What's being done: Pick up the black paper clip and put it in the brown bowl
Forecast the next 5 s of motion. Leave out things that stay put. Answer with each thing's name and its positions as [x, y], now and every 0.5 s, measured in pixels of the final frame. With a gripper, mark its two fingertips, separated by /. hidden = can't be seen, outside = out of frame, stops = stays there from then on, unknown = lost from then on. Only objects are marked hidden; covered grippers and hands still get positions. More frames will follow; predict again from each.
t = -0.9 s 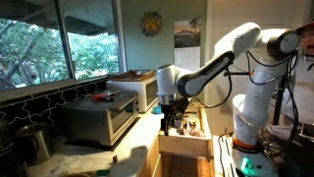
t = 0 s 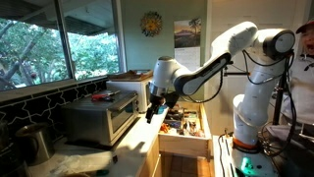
black binder clip: [115, 159] [115, 159] [115, 159] [115, 159] [115, 159] [115, 159] [115, 159] [115, 159] [115, 159] [114, 160] [106, 159]
gripper: [156, 114]/[150, 123] [135, 129]/[128, 137] [132, 132]/[125, 140] [136, 142]/[135, 151] [133, 140]/[134, 150] [124, 141]/[130, 152] [120, 145]/[128, 156] [115, 146]/[123, 157] [111, 152]/[117, 163] [109, 158]/[114, 165] [108, 161]/[111, 165]

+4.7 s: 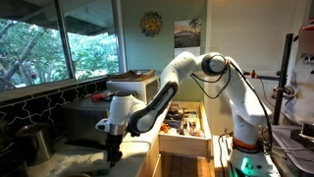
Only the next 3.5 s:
black binder clip: [113, 160] [102, 159] [91, 158] [80, 161] hidden hidden hidden hidden
gripper: [110, 160]/[113, 165] [105, 161]/[107, 165] [91, 151]/[94, 155] [78, 160]/[82, 165] outside outside [60, 147]/[72, 160] [70, 119]/[78, 133]

